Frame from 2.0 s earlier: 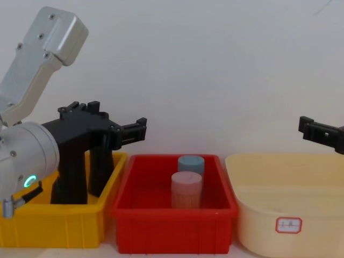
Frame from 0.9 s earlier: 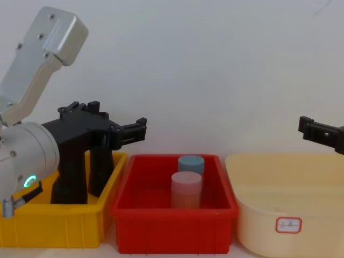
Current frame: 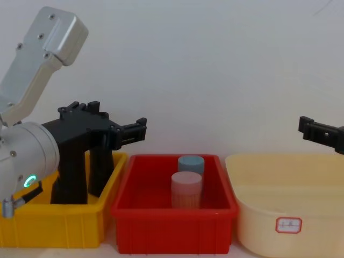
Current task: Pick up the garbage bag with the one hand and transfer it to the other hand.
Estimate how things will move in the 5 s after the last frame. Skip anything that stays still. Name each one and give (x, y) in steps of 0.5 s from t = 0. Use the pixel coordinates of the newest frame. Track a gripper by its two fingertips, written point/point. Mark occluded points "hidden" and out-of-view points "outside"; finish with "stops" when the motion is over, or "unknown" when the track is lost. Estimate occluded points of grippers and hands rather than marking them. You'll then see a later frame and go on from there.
left gripper: (142, 128)/(94, 109) (142, 128)/(94, 109) (142, 130)/(94, 111) (123, 139)/(75, 122) (104, 144)/(56, 129) (87, 144)/(40, 131) (75, 154)/(31, 142) (68, 163)/(25, 152) (77, 166)/(33, 154) (86, 162)/(43, 152) (90, 158)/(53, 148)

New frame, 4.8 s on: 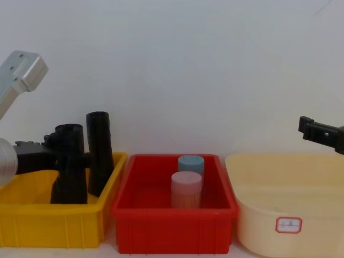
black garbage bag roll: (70, 171) (70, 171) (73, 166) (76, 160) (82, 147) (102, 106) (127, 74) (157, 62) (179, 60) (197, 60) (211, 66)
left gripper: (90, 160)/(49, 149) (90, 156)/(58, 147) (92, 149)/(64, 140) (93, 141)/(71, 134) (98, 126)/(79, 120) (116, 84)/(98, 80) (141, 51)/(122, 49) (171, 38)/(153, 37) (193, 36)/(175, 34) (211, 35)/(194, 34) (227, 41)/(210, 39)

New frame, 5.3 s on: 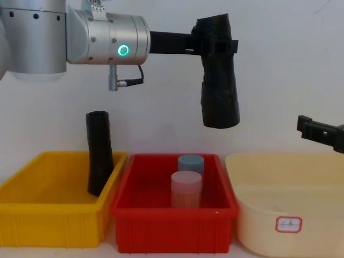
left gripper: (235, 46)/(219, 45) (239, 50)/(223, 48) stops
right gripper: (302, 124)/(343, 115) (283, 121)/(328, 112) (265, 108)/(303, 99) (251, 102)/(287, 94) (229, 101)/(263, 92) (219, 104)/(251, 92) (214, 106)/(245, 94) (214, 108)/(243, 97) (213, 109)/(241, 99) (212, 111)/(237, 101) (205, 110)/(228, 101)

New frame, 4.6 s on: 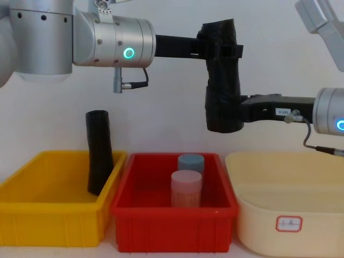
black garbage bag roll: (223, 76) (223, 76) (222, 76) (221, 77) (220, 77) (220, 76) (223, 73) (236, 66) (261, 65) (281, 89) (294, 125)
left gripper: (240, 52)/(225, 49) (240, 52)/(225, 49) (240, 52)/(225, 49) (240, 52)/(225, 49) (240, 52)/(225, 49) (243, 52)/(224, 49) (249, 52)/(223, 49) (248, 49)/(218, 46) (239, 44)/(207, 42) (215, 51)/(181, 47) (182, 63)/(146, 58)
right gripper: (212, 111)/(236, 102) (203, 109)/(226, 101) (200, 108)/(220, 101) (201, 107)/(218, 101) (202, 107)/(217, 101) (202, 106)/(217, 101) (204, 103)/(220, 98) (217, 95)/(233, 90) (241, 94)/(257, 89) (261, 105)/(282, 99) (276, 119)/(303, 112)

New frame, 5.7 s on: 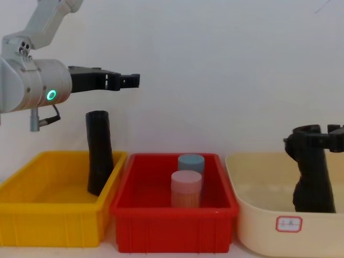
black garbage bag roll: (313, 175) (303, 181) (293, 186) (285, 191) stops
left gripper: (137, 81)/(97, 74) (131, 84)/(91, 76) (125, 86)/(85, 79) (121, 89)/(80, 81) stops
right gripper: (296, 140)/(332, 131) (297, 140)/(334, 132) (299, 140)/(335, 132) (297, 141)/(333, 133) (274, 149)/(304, 138) (247, 154)/(272, 139) (225, 159)/(246, 142) (210, 168)/(231, 149) (199, 178)/(220, 159) (190, 187)/(211, 167) (188, 191)/(208, 171)

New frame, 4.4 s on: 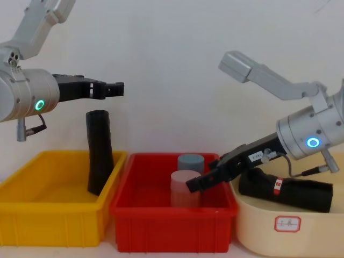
pink-lidded toothpick jar: (186, 196) (186, 196) (186, 196) (186, 196) (186, 196) (186, 195) (186, 194) (202, 166) (222, 132) (249, 106) (303, 109)
right gripper: (190, 186)/(212, 167) (188, 190)/(209, 171) (186, 195)/(206, 175) (184, 199)/(203, 178) (180, 200)/(198, 180) (178, 199)/(193, 182) (178, 198)/(189, 185) (194, 168)/(204, 157) (214, 131)/(224, 123) (241, 102)/(251, 95) (295, 105)/(306, 99)

